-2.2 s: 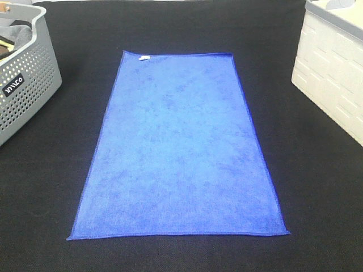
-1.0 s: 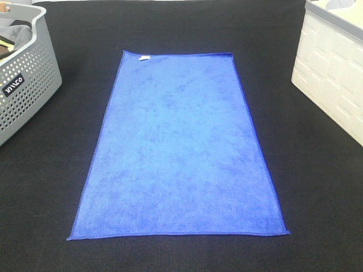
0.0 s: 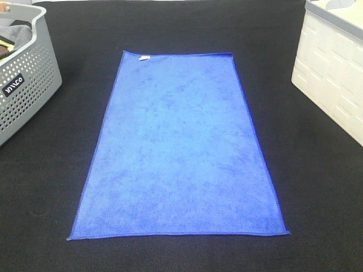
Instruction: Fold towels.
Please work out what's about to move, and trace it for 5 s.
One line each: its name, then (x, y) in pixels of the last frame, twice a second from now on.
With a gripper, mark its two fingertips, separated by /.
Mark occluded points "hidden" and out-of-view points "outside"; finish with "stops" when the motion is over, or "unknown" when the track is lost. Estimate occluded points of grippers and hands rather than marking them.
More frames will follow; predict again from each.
left gripper: outside outside outside outside outside outside (57, 194)/(24, 214) (71, 200)/(40, 218) (91, 205)/(64, 223) (93, 213)/(74, 225) (91, 222)/(83, 227)
right gripper: outside outside outside outside outside (340, 177)/(362, 193) (287, 184)/(332, 199) (261, 192)/(302, 206) (245, 207)/(283, 220) (251, 211)/(277, 221) (260, 214)/(272, 219)

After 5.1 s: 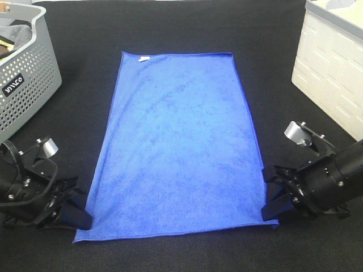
blue towel: (177, 150) (176, 172) (175, 177) (176, 138) (171, 112) (173, 106) stops
left gripper: (91, 224)/(85, 227) (70, 257)/(65, 263) (65, 249)/(60, 254) (91, 151)/(87, 155) (98, 67)/(94, 71) (109, 64)/(105, 68) (120, 64)/(113, 68) (126, 73)/(111, 78) (118, 92)/(99, 100) (110, 111)/(87, 121) (108, 122)/(82, 133)
right gripper: (263, 215)/(271, 218) (278, 255)/(284, 260) (278, 252)/(285, 257) (255, 136)/(260, 139) (240, 65)/(245, 69) (237, 67)/(241, 70) (231, 71)/(243, 73) (229, 81)/(253, 83) (237, 91)/(264, 95) (246, 101)/(274, 108) (246, 111)/(277, 120)

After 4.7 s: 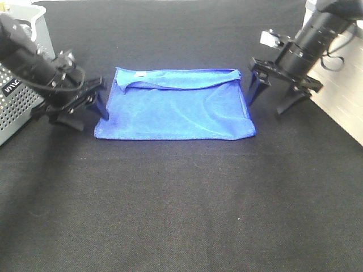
blue towel: (175, 106) (175, 106) (175, 106) (176, 107) (175, 123) (174, 128) (171, 115) (170, 111) stops
left gripper: (108, 117)/(83, 129) (109, 123)/(83, 135) (121, 120)/(95, 131) (111, 131)/(106, 131) (99, 151)/(94, 150) (90, 143)/(85, 143) (91, 112)/(87, 112) (101, 98)/(86, 104) (111, 94)/(84, 106) (113, 101)/(94, 109) (114, 108)/(104, 112)
right gripper: (248, 105)/(278, 113) (245, 114)/(276, 123) (231, 118)/(257, 129) (239, 127)/(245, 126) (249, 147)/(255, 145) (254, 149)/(260, 147) (247, 115)/(252, 113) (237, 103)/(253, 107) (228, 102)/(257, 113) (230, 98)/(259, 110) (231, 95)/(262, 107)

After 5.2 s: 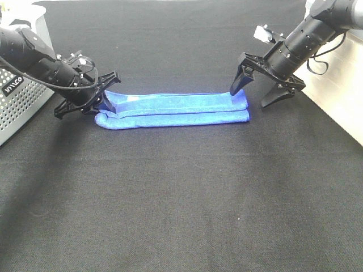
blue towel: (172, 111) (150, 106) (166, 102) (171, 104) (177, 107) (181, 109) (184, 108) (186, 108) (183, 109) stops
left gripper: (115, 110)/(108, 113) (90, 89)/(85, 92) (155, 63)/(149, 66) (153, 51)/(139, 59) (150, 38)/(129, 52) (147, 28)/(120, 48) (143, 31)/(117, 50) (139, 35)/(113, 53) (134, 39)/(105, 54) (99, 29)/(62, 34) outside
right gripper: (232, 94)/(263, 106) (231, 95)/(263, 106) (231, 97)/(263, 109) (215, 85)/(247, 99) (198, 73)/(231, 89) (186, 66)/(219, 83) (190, 76)/(219, 95) (195, 86)/(221, 106) (216, 79)/(244, 94) (238, 35)/(276, 48) outside

